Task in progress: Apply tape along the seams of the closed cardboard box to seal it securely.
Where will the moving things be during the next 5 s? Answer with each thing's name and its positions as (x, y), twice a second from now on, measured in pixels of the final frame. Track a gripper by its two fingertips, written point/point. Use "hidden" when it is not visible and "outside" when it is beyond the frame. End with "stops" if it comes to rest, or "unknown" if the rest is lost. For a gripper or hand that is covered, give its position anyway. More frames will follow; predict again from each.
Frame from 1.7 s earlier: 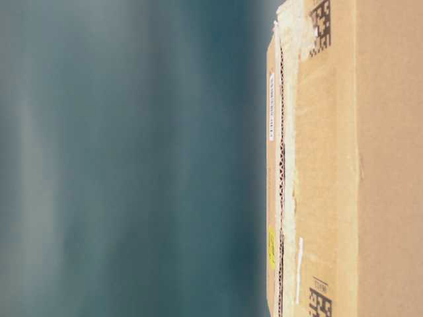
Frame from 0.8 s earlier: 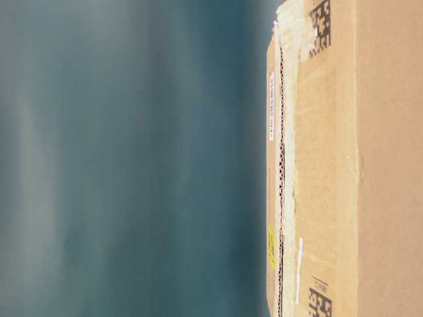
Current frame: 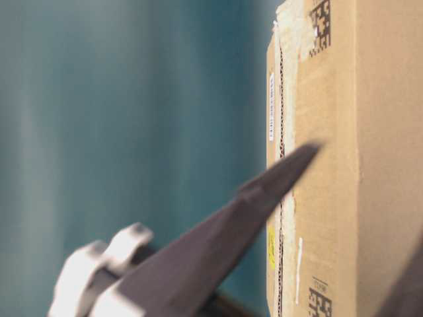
brown tape strip: hidden hidden hidden hidden hidden (246, 19) (225, 77) (229, 142) (273, 167) (278, 173) (278, 174)
left gripper: (319, 144)/(422, 215) (384, 91)/(422, 142) (392, 55)/(395, 90) (316, 45)/(325, 69) (241, 34)/(255, 48) (182, 42)/(198, 49) (161, 96)/(172, 101) (180, 158)/(188, 162) (228, 189)/(235, 193) (250, 212)/(257, 217) (253, 214)/(261, 220)

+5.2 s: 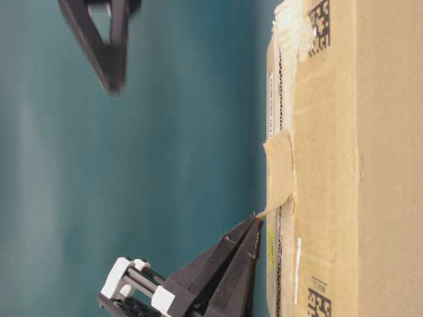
brown tape strip: (278, 174) (278, 174) (278, 174) (280, 177) (284, 177) (284, 177) (283, 178) (282, 178) (282, 178) (286, 179) (291, 180)
left gripper: (254, 215)/(262, 221) (254, 215)/(262, 221) (256, 216)/(263, 221) (264, 222)/(271, 226) (264, 221)/(271, 226) (233, 215)/(252, 223) (201, 208)/(232, 220) (190, 206)/(217, 217) (216, 197)/(228, 203) (258, 186)/(263, 189) (285, 195)/(289, 197)
right gripper: (117, 92)/(112, 91) (159, 152)/(151, 151) (251, 172)/(237, 172) (281, 175)/(263, 175) (291, 171)/(273, 171) (288, 167)/(272, 167) (286, 163)/(271, 163) (234, 161)/(224, 162) (218, 177)/(213, 177) (257, 192)/(252, 192) (288, 190)/(283, 189)

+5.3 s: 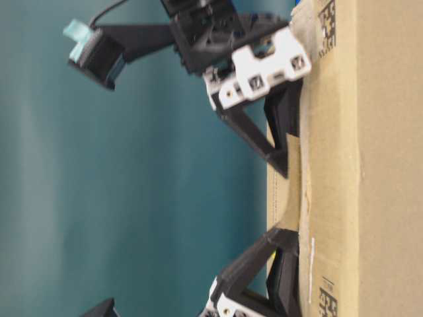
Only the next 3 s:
brown tape strip: (292, 182) (288, 182) (283, 182) (299, 182) (304, 183) (295, 184) (291, 184)
left gripper: (276, 228)/(282, 230) (271, 211)/(277, 214) (264, 190)/(270, 193) (298, 189)/(304, 193) (304, 221)/(311, 223) (291, 222)/(298, 225) outside
right gripper: (291, 178)/(287, 177) (279, 180)/(274, 179) (263, 195)/(258, 193) (296, 201)/(290, 200) (308, 174)/(303, 174) (301, 135)/(295, 135) outside

